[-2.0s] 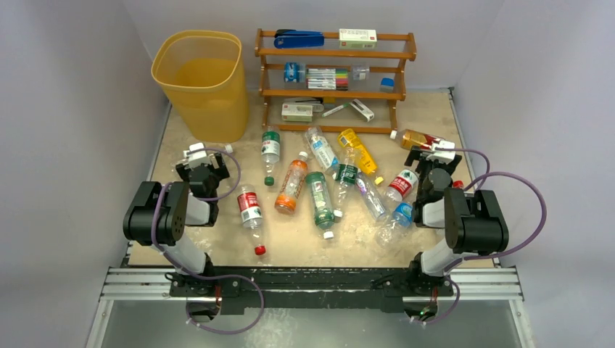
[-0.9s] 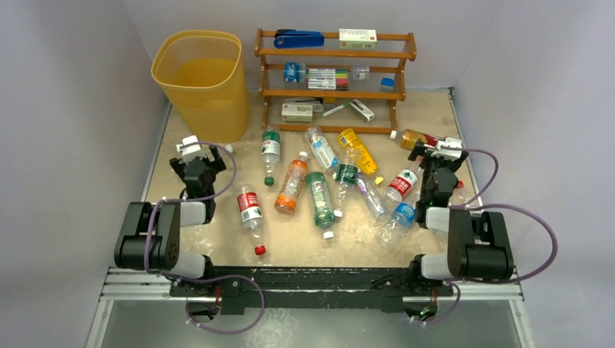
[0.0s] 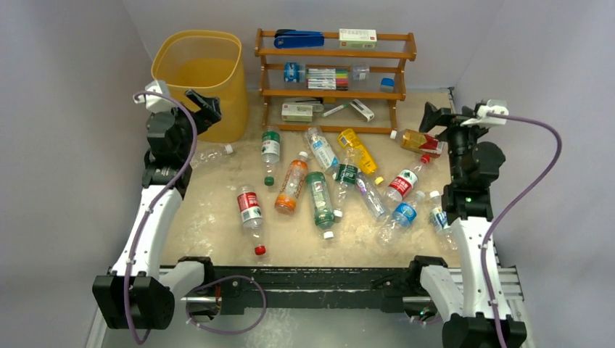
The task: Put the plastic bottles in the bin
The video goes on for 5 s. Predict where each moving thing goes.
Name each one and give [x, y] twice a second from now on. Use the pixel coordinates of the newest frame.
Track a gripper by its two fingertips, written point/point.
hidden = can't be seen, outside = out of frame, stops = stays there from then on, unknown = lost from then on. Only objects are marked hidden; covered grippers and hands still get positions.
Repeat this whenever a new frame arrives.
clear bottle with green cap: [271, 155] [271, 155] [271, 155] [271, 155] [271, 155] [271, 155] [270, 155] [266, 155] [265, 148] [259, 106] [223, 71]
robot's left gripper: [193, 112]/[217, 99] [221, 125]/[239, 111] [261, 149]/[280, 139] [260, 144]/[284, 136] [250, 145]/[277, 137] [249, 150]/[275, 143] [252, 155]/[276, 150] [254, 157]/[273, 153] [255, 151]/[270, 148] [251, 97]/[268, 92] [210, 60]/[225, 51]
robot's right gripper: [428, 102]/[462, 105] [402, 111]/[429, 109] [382, 125]/[402, 129] [331, 143]/[352, 143] [337, 161]/[359, 160] [343, 159]/[366, 158] [342, 165]/[365, 164] [342, 166]/[364, 164] [343, 165]/[365, 163] [343, 165]/[365, 163] [344, 171]/[366, 169]

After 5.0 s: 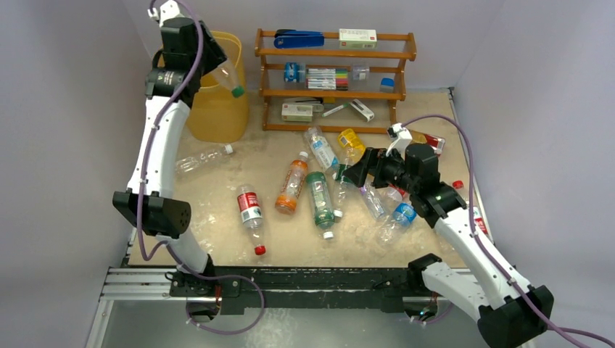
clear bottle with green cap: [220, 68] [195, 48] [202, 55] [217, 84] [212, 98] stops
robot's left gripper: [206, 59]/[221, 50] [177, 41]/[190, 29] [180, 43]/[194, 31] [178, 50]/[196, 32] [175, 52]/[196, 33] [210, 64]/[234, 50] [244, 119]/[270, 113] [267, 154]/[293, 154] [274, 172]/[299, 175] [276, 181]/[300, 185] [277, 184]/[296, 187]

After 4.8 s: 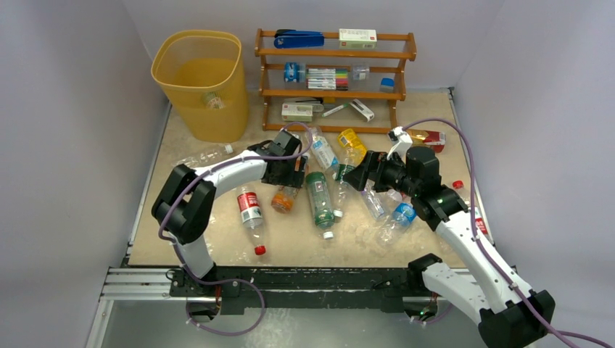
orange drink bottle: [291, 183] [288, 176] [282, 150] [269, 116] [233, 73] [211, 53] [211, 71] [211, 89] stops
robot's left gripper: [277, 183]/[299, 186] [279, 185]/[293, 187] [279, 170]/[293, 171] [267, 121]/[282, 120] [234, 74]/[249, 70] [197, 45]/[209, 38] [194, 46]/[206, 38] [190, 61]/[209, 46] [180, 58]/[200, 41] [187, 90]/[211, 76] [200, 129]/[223, 115]
robot's right gripper: [344, 176]/[365, 174] [344, 176]/[366, 174] [345, 175]/[366, 174] [345, 176]/[366, 175] [345, 179]/[366, 178] [345, 179]/[365, 178] [343, 179]/[364, 179] [342, 180]/[363, 180] [343, 174]/[363, 173] [338, 176]/[356, 172] [330, 185]/[347, 182]

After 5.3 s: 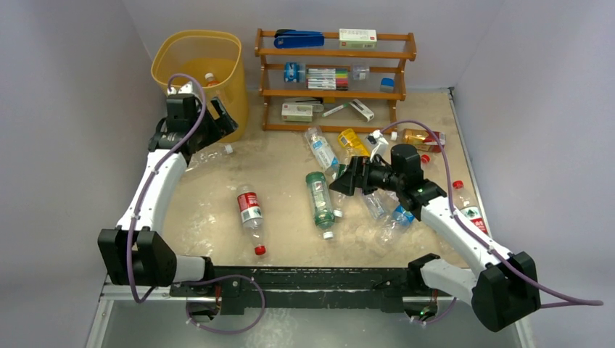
clear bottle with red label and red cap: [251, 216] [251, 216] [251, 216] [251, 216] [251, 216] [251, 216] [251, 216] [254, 215] [260, 196] [265, 142] [247, 106]
robot's left gripper: [214, 137]/[237, 125] [227, 157]/[249, 146] [230, 169]/[251, 158] [231, 186]/[252, 175] [221, 201]/[244, 187] [223, 204]/[245, 189] [230, 209]/[253, 195] [232, 207]/[252, 198] [242, 191]/[254, 186] [254, 131]/[267, 125] [200, 52]/[210, 42]
robot's right gripper: [330, 185]/[347, 182] [333, 182]/[349, 179] [340, 163]/[356, 161] [344, 154]/[363, 153] [341, 142]/[360, 142] [331, 135]/[350, 137] [326, 135]/[345, 135] [326, 154]/[343, 153] [325, 166]/[342, 164] stops

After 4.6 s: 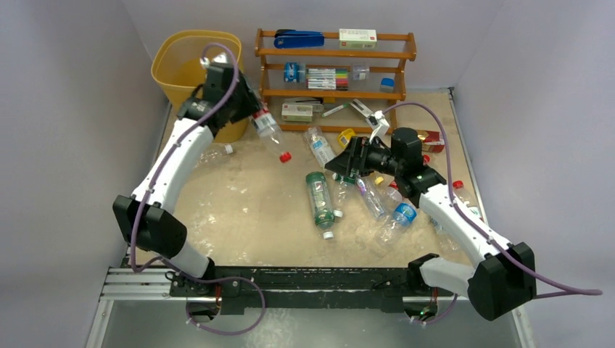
clear bottle with red label and red cap: [266, 125] [240, 98] [214, 72] [193, 53] [201, 72] [204, 81] stops
clear bottle with dark green label and white cap: [345, 181] [345, 181] [345, 181] [345, 181] [345, 181] [345, 181] [345, 181] [343, 181] [341, 181] [339, 180] [334, 174]
green tea bottle: [320, 203] [320, 203] [320, 203] [320, 203] [320, 203] [320, 203] [320, 203] [316, 203] [311, 204] [307, 205] [302, 206]
robot's left gripper: [248, 110]/[260, 104] [186, 41]/[195, 30] [165, 34]/[171, 22] [159, 48]/[172, 28] [164, 52]/[178, 32] [186, 68]/[202, 50] [227, 106]/[245, 93] [253, 138]/[273, 128] [269, 149]/[289, 142] [274, 151]/[294, 144] [275, 155]/[295, 148]
robot's right gripper: [326, 165]/[343, 162] [327, 168]/[343, 167] [326, 170]/[342, 168] [326, 171]/[341, 169] [326, 171]/[342, 170] [327, 174]/[344, 172] [334, 177]/[356, 178] [334, 178]/[354, 180] [332, 182]/[350, 183] [328, 186]/[346, 187] [329, 183]/[341, 183]

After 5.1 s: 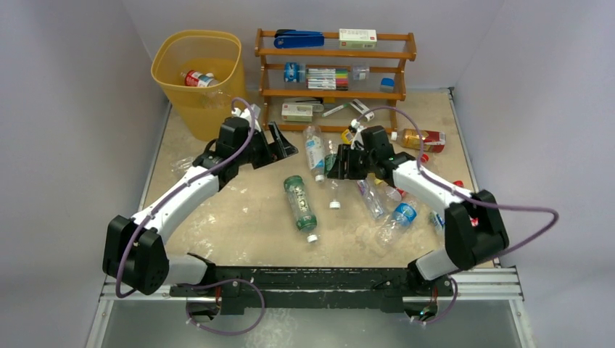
clear bottle with dark green label and white cap: [332, 172] [319, 169] [311, 174] [309, 170] [297, 145] [263, 95] [213, 56] [187, 47] [195, 82] stops
robot's left gripper: [277, 158]/[297, 150] [294, 161]/[309, 153] [302, 157]/[314, 151] [300, 158]/[309, 154] [286, 130]/[296, 127] [252, 78]/[262, 72] [190, 40]/[196, 31] [163, 39]/[167, 29] [160, 58]/[170, 37] [160, 59]/[171, 37] [189, 98]/[201, 79]
robot's right gripper: [329, 176]/[340, 176] [317, 174]/[325, 173] [311, 178]/[318, 176] [309, 180]/[321, 177] [315, 181]/[329, 175] [316, 185]/[330, 179] [316, 188]/[331, 183] [315, 190]/[330, 185] [314, 190]/[329, 186] [314, 190]/[329, 186] [309, 196]/[326, 193]

